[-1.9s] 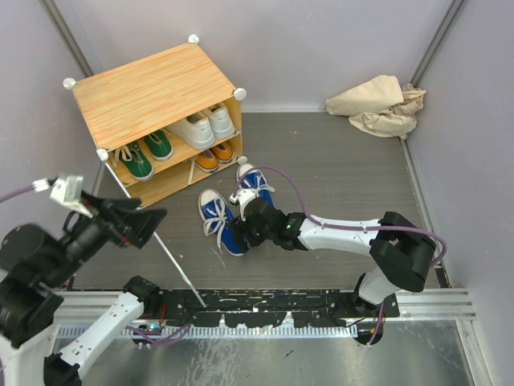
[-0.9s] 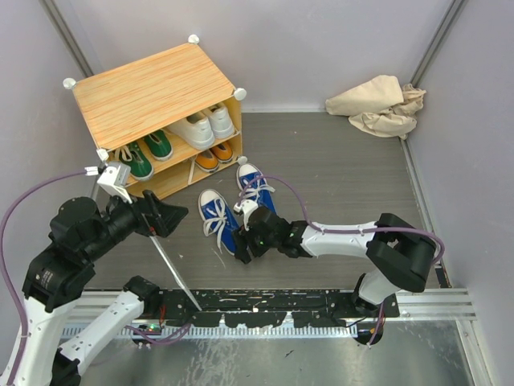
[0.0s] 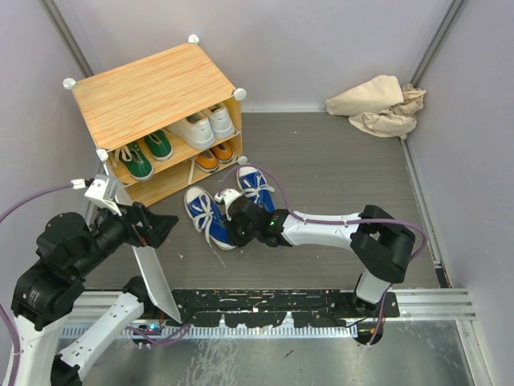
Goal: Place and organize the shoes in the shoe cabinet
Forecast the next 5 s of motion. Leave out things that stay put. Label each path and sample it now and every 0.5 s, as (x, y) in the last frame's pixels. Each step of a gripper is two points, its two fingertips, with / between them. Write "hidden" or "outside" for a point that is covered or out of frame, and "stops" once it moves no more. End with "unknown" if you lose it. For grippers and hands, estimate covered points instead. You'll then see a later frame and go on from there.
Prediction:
blue sneaker: (209, 217) (186, 211) (160, 196) (152, 191) (144, 186) (144, 186) (143, 185) (141, 182) (141, 180) stops
left gripper: (159, 216)/(178, 218) (148, 214)/(175, 223) (143, 219)/(171, 229) (141, 222)/(168, 232) (139, 225)/(165, 235) (138, 225)/(163, 235) (135, 226)/(162, 234) stops
right gripper: (232, 244)/(226, 229) (209, 234)/(203, 221) (180, 220)/(174, 205) (172, 216)/(166, 200) (163, 213)/(158, 196) (162, 209)/(157, 194) (160, 203)/(155, 190) (159, 201)/(152, 186) (161, 207)/(153, 191) (159, 209)/(150, 192) (168, 218)/(159, 200)

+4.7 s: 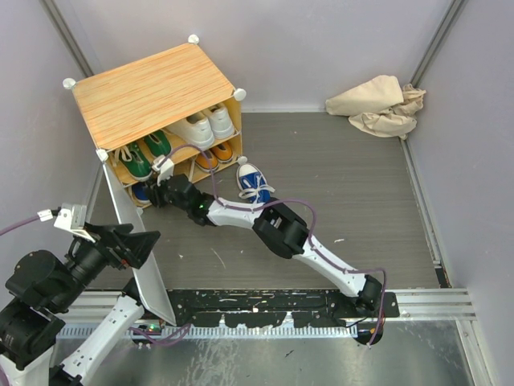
blue sneaker: (257, 194) (257, 194) (257, 194) (256, 195) (252, 203) (223, 210) (208, 209) (199, 208) (200, 206) (184, 191) (176, 180)
right gripper: (156, 206)/(146, 187) (183, 218)/(175, 197) (221, 217)/(215, 192) (253, 228)/(247, 206) (262, 235)/(255, 217) (245, 238)/(236, 221) (225, 234)/(216, 217) (210, 234)/(201, 217) (222, 235)/(211, 218) (199, 219)/(189, 203) (189, 207)/(181, 189)

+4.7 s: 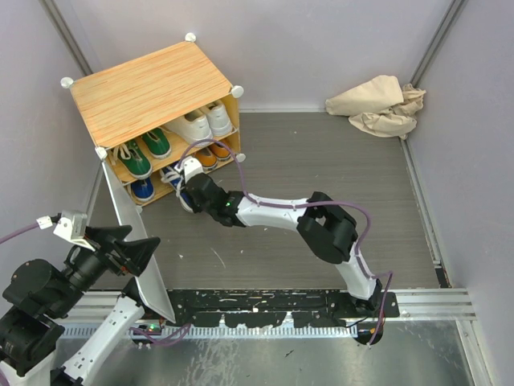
blue sneaker: (137, 177) (137, 177) (137, 177) (137, 177) (137, 177) (142, 171) (144, 169) (144, 169) (144, 169) hidden hidden
blue sneaker: (179, 184) (174, 178) (169, 171) (167, 168) (166, 167) (164, 164) (163, 162) (163, 162) (163, 162) hidden hidden
white cabinet door: (141, 245) (141, 245) (141, 245) (141, 245) (141, 245) (141, 245) (141, 245) (143, 243) (159, 229) (173, 194) (176, 152)
left gripper: (132, 227)/(160, 239) (133, 226)/(161, 238) (133, 225)/(161, 237) (133, 225)/(161, 237) (133, 225)/(161, 237) (133, 225)/(161, 237) (128, 229)/(157, 240) (113, 243)/(142, 249) (123, 225)/(157, 232) (167, 175)/(195, 190) (209, 128)/(221, 151)
right gripper: (194, 211)/(183, 195) (186, 206)/(179, 187) (179, 200)/(175, 179) (179, 195)/(174, 174) (183, 189)/(176, 169) (180, 187)/(175, 165) (181, 195)/(176, 174) (196, 204)/(191, 182) (239, 190)/(237, 168) (271, 183)/(270, 160) (276, 198)/(274, 176)

